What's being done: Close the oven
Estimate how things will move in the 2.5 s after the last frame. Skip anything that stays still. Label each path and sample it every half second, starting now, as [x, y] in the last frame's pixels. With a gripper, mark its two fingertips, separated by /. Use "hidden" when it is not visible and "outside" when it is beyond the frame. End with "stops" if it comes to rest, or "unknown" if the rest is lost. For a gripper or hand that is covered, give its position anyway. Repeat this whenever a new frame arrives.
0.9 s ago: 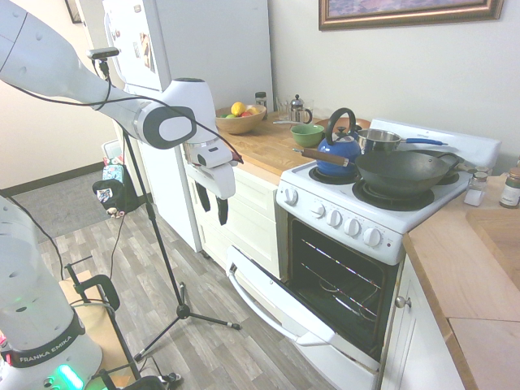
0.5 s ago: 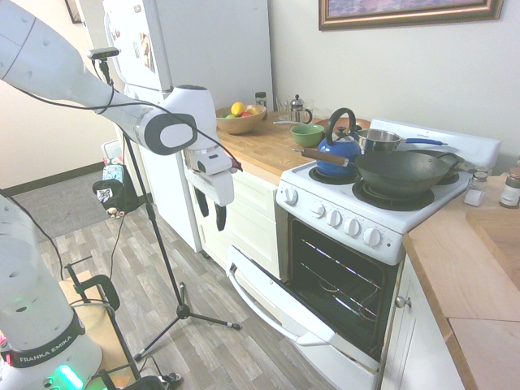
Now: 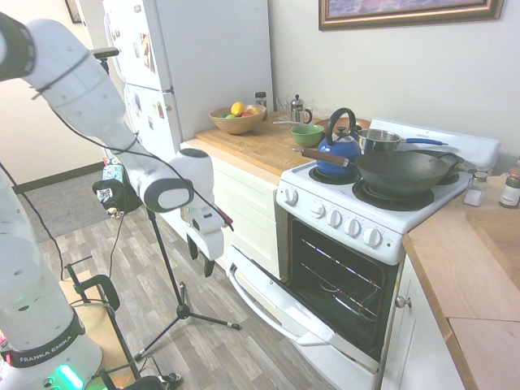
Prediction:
white oven door: [301, 314] [301, 314] [304, 312] [307, 309] [316, 303] [321, 299]
gripper: [208, 274]/[196, 258] [242, 295]/[228, 280] [261, 304]/[247, 289] [267, 286]/[252, 274] [272, 259]/[257, 249] [279, 238]/[264, 231]

